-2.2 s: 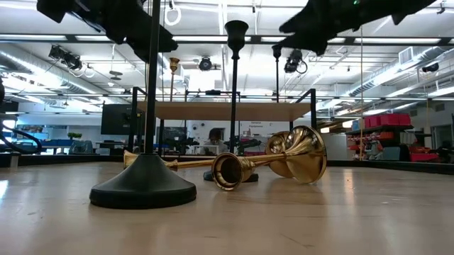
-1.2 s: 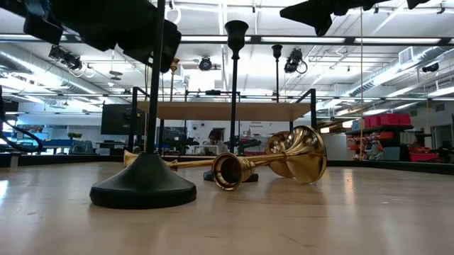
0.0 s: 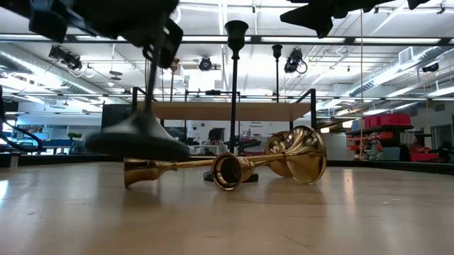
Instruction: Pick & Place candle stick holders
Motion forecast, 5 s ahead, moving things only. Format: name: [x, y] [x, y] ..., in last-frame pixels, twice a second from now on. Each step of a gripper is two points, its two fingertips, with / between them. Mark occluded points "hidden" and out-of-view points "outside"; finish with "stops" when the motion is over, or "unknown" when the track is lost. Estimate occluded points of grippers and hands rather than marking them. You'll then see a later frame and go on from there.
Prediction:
black candlestick holder: [147, 84] [181, 55] [216, 26] [251, 26] [258, 26] [260, 25] [260, 25] [257, 27] [260, 25] [265, 34] [270, 49]
robot's left gripper: [173, 2]/[172, 1] outside outside outside outside outside outside outside outside [217, 6]/outside [206, 38]/[203, 28]
robot's right gripper: outside/[280, 18] outside/[280, 18] outside/[277, 9] outside/[263, 6] outside outside outside outside outside [260, 16]/[260, 16] [265, 49]/[265, 49]

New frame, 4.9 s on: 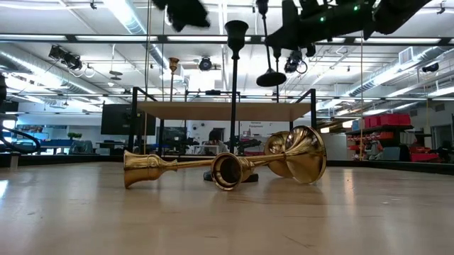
black candlestick holder: [268, 43] [277, 62] [283, 67] stops
robot's left gripper: [208, 26]/[205, 16] [206, 47]/[203, 36] [206, 35]/[201, 23] [206, 35]/[202, 23] [206, 35]/[202, 24] [206, 35]/[202, 24] [206, 35]/[202, 24] stops
robot's right gripper: [264, 42]/[264, 42] [272, 61]/[272, 61] [281, 69]/[281, 69] [280, 71]/[280, 71] [279, 72]/[279, 72] [279, 71]/[279, 71] [276, 74]/[276, 74] [276, 78]/[277, 80] [273, 77]/[278, 80] [276, 75]/[284, 81] [292, 43]/[296, 51]

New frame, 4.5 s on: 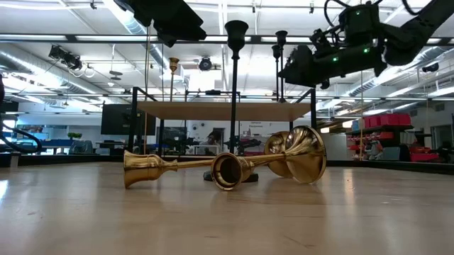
black candlestick holder: [233, 103] [233, 103] [233, 103] [233, 100] [232, 96] [233, 81] [243, 21] [250, 24] [256, 30] [258, 31] [278, 33]
robot's left gripper: [205, 37]/[201, 26] [205, 38]/[200, 27] [222, 57]/[219, 47] [248, 79]/[247, 71] [247, 82]/[247, 80] [241, 56]/[241, 56] outside outside outside outside outside
robot's right gripper: [276, 75]/[284, 81] [292, 43]/[296, 51] outside/[301, 16] outside/[305, 3] outside/[305, 5] outside/[305, 16] outside/[297, 15] outside/[273, 10] outside/[239, 7] [238, 4]/[238, 5] [248, 5]/[248, 5]

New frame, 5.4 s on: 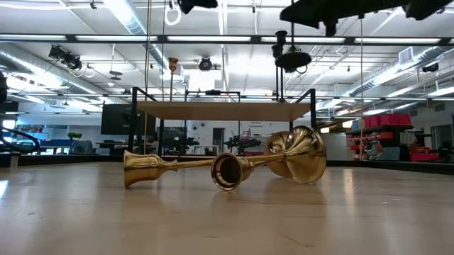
black candlestick holder: [293, 34] [293, 40] [285, 55] [283, 61] [284, 62] [289, 62] stops
robot's left gripper: [216, 6]/outside [196, 48]/[194, 42] [174, 68]/[171, 63] [175, 63]/[172, 57] [175, 64]/[172, 58] [173, 66]/[170, 60] stops
robot's right gripper: [278, 15]/[278, 15] [282, 35]/[282, 35] [273, 55]/[273, 55] [272, 64]/[272, 64] [272, 69]/[272, 69] [280, 67]/[280, 67] [278, 64]/[280, 66] [277, 59]/[281, 65] [277, 53]/[283, 60] [285, 50]/[292, 58] [298, 44]/[300, 53]

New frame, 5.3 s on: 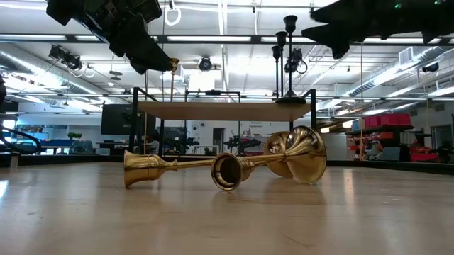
gold candlestick holder: [225, 161] [225, 161] [225, 161] [225, 161] [225, 161] [226, 161] [231, 159] [224, 125] [219, 64] [230, 32] [237, 7]
gold candlestick holder: [256, 162] [256, 162] [256, 162] [257, 162] [257, 162] [264, 163] [286, 164] [289, 164] [294, 164] [297, 164] [300, 164]
robot's left gripper: [172, 69]/[169, 63] [172, 69]/[169, 63] [171, 70]/[168, 64] [169, 72]/[166, 67] [169, 73]/[165, 68] [168, 74]/[165, 69] [168, 74]/[165, 69] [169, 73]/[165, 68] [170, 71]/[167, 66] [175, 56]/[172, 50] [189, 18]/[186, 10]
robot's right gripper: [307, 19]/[301, 34] outside/[298, 15] [257, 39]/[250, 51] [233, 108]/[230, 106] [219, 145]/[215, 144] [218, 170]/[216, 165] [223, 184]/[222, 182] [201, 143]/[201, 142] [208, 52]/[208, 53] outside outside

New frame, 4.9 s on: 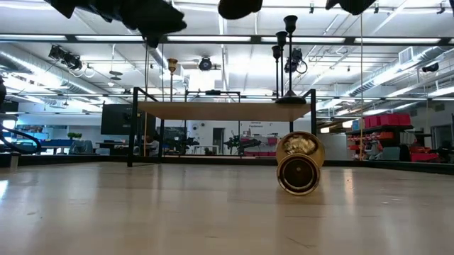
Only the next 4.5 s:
gold candlestick holder: [238, 6] [225, 14] [219, 18] [219, 19] [219, 21] [218, 22] [211, 34] [182, 42] [168, 55] [167, 68]
robot's left gripper: [186, 27]/[183, 19] outside outside outside outside outside outside [182, 18]/[182, 17] [172, 41]/[172, 41] [169, 52]/[169, 52]
robot's right gripper: outside outside outside outside outside outside [195, 6]/[198, 11] [195, 9]/[200, 15] [193, 1]/[198, 8] outside/[199, 6]

